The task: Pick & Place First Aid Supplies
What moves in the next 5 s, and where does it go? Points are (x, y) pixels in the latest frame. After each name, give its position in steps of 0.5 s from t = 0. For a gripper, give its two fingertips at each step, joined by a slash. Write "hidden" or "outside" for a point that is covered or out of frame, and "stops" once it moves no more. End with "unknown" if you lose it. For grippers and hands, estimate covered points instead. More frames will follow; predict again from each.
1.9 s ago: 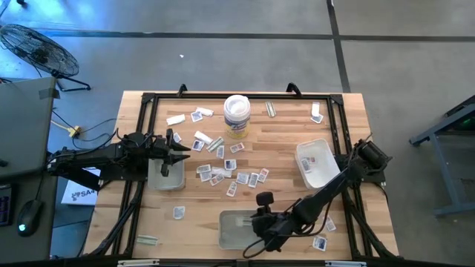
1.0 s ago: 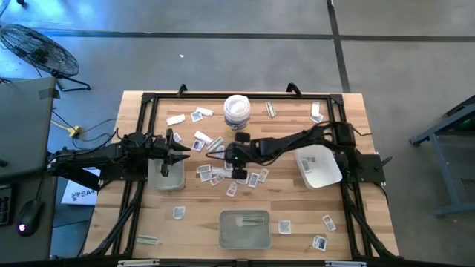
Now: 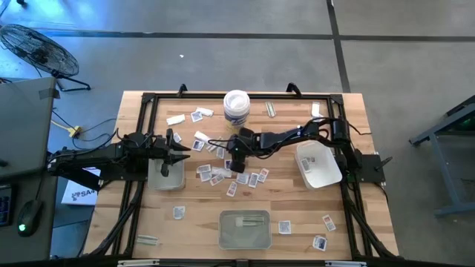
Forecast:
robot's right gripper: (232, 153)/(233, 148) (238, 159)/(239, 154) (243, 162)/(243, 158) (241, 162)/(241, 156) (242, 159)/(242, 156) (242, 157)/(242, 156) (249, 158)/(249, 158) (246, 159)/(246, 156) (242, 161)/(242, 156) (248, 160)/(249, 157) (249, 157)/(249, 157)

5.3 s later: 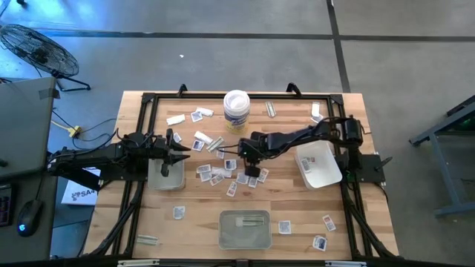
red and white packet: (263, 175) (263, 175) (263, 175) (263, 175) (263, 175) (263, 175) (262, 175) (262, 175) (261, 175) (267, 172) (273, 169)
robot's right gripper: (248, 156)/(248, 156) (257, 152)/(257, 152) (265, 150)/(265, 150) (280, 153)/(280, 153) (301, 156)/(301, 156) (309, 157)/(310, 156) (279, 159)/(279, 154) (264, 172)/(263, 167) (263, 170)/(262, 166) (264, 167)/(264, 166) (266, 163)/(266, 163)

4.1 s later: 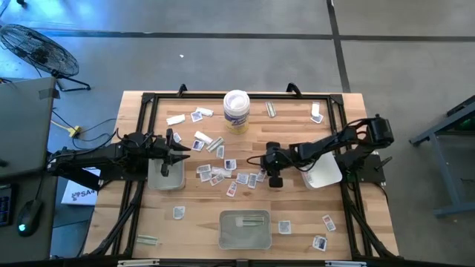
red and white packet: (261, 175) (268, 172) (275, 168) (281, 165) (298, 159) (303, 157) hidden hidden hidden (313, 157) (313, 157)
robot's right gripper: (263, 170)/(262, 165) (264, 166)/(264, 166) (267, 161)/(267, 161) (285, 157)/(285, 157) (303, 154)/(304, 154) (320, 154)/(320, 154) (320, 154)/(323, 151) (308, 154)/(310, 151) (302, 177)/(304, 175) (318, 213)/(320, 211) (329, 236)/(332, 230)

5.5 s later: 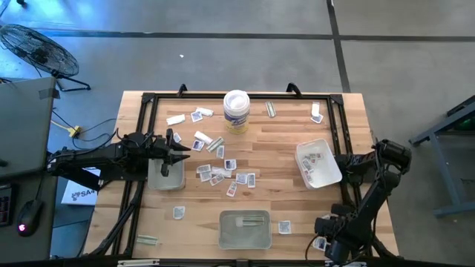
red and white packet: (329, 222) (329, 222) hidden hidden hidden hidden hidden hidden (312, 160) stops
robot's right gripper: (331, 233)/(332, 227) (333, 231)/(334, 225) (330, 225)/(330, 225) (308, 209)/(308, 209) (316, 161)/(316, 161) (311, 162)/(313, 161) (302, 166)/(305, 163) (281, 186)/(282, 183) (281, 214)/(279, 208) (282, 230)/(280, 223) (281, 226)/(279, 220)

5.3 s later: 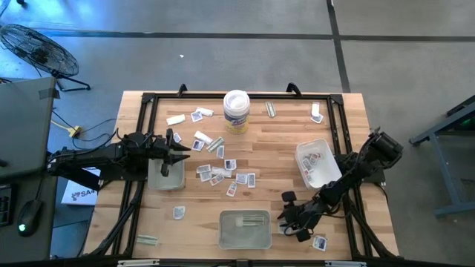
blue and white square packet: (284, 227) (281, 225) (276, 212) (258, 174) (240, 162) (229, 155) (218, 148) (211, 144) stops
robot's left gripper: (191, 151)/(190, 157) (191, 151)/(190, 157) (191, 151)/(190, 157) (191, 151)/(190, 157) (191, 151)/(190, 157) (190, 148)/(189, 154) (192, 147)/(191, 153) (197, 145)/(197, 150) (199, 145)/(199, 150) (200, 145)/(199, 150) (205, 139)/(206, 150)
robot's right gripper: (280, 225)/(278, 219) (277, 218)/(277, 218) (274, 210)/(274, 210) (257, 167)/(257, 167) (236, 158)/(236, 158) (217, 151)/(217, 151) (212, 144)/(212, 144) (214, 139)/(214, 139) stops

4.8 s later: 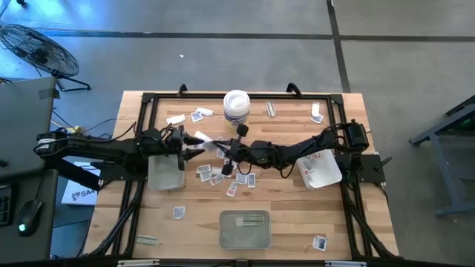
blue and white square packet: (210, 146) (210, 143) (210, 142) (210, 143) (209, 142) (209, 142) (194, 145) hidden hidden hidden hidden
robot's left gripper: (204, 141)/(205, 150) (205, 138)/(205, 150) (205, 138)/(205, 143) (205, 140)/(205, 143) (205, 139)/(205, 141) (205, 140)/(205, 140) (191, 143)/(191, 143) (165, 155)/(165, 155) (168, 154)/(168, 154) (169, 154)/(171, 159) (200, 146)/(203, 151)
robot's right gripper: (213, 141)/(213, 141) (214, 138)/(214, 138) (213, 138)/(213, 138) (213, 138)/(213, 138) (213, 138)/(213, 138) (213, 140)/(214, 138) (224, 134)/(229, 128) (223, 137)/(226, 132) (221, 138)/(225, 133) (220, 141)/(223, 136) (220, 143)/(223, 138)

